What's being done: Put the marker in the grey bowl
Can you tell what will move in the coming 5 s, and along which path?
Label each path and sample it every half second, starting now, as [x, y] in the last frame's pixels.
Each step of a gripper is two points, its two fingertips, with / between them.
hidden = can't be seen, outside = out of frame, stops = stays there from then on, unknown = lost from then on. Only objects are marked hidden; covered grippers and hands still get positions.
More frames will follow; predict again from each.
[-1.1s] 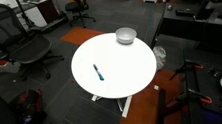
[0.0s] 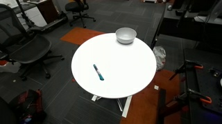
gripper: [174, 9]/[180, 25] [155, 27]/[147, 41] [137, 42]/[122, 53] [121, 50]/[103, 58] [115, 57]/[98, 63] [110, 62]/[95, 68] [107, 66]/[93, 72] [106, 67]/[92, 73] [106, 67]/[93, 73] [105, 67]/[93, 72] [101, 69]/[95, 71]

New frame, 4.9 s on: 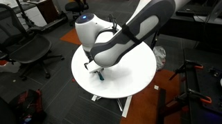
teal marker: [99, 72] [99, 72] [101, 68] [109, 55] [121, 44] [129, 35] [131, 32] [129, 32] [125, 37] stops
gripper: [103, 68]/[95, 72] [99, 69]/[96, 70] [100, 65]/[98, 66] [109, 53]/[106, 54] [121, 41]/[118, 42] [128, 33]/[126, 33] [132, 27]/[130, 27] [129, 29]/[127, 30] [128, 28]/[123, 29] [130, 21]/[120, 22] [133, 12]/[124, 13]

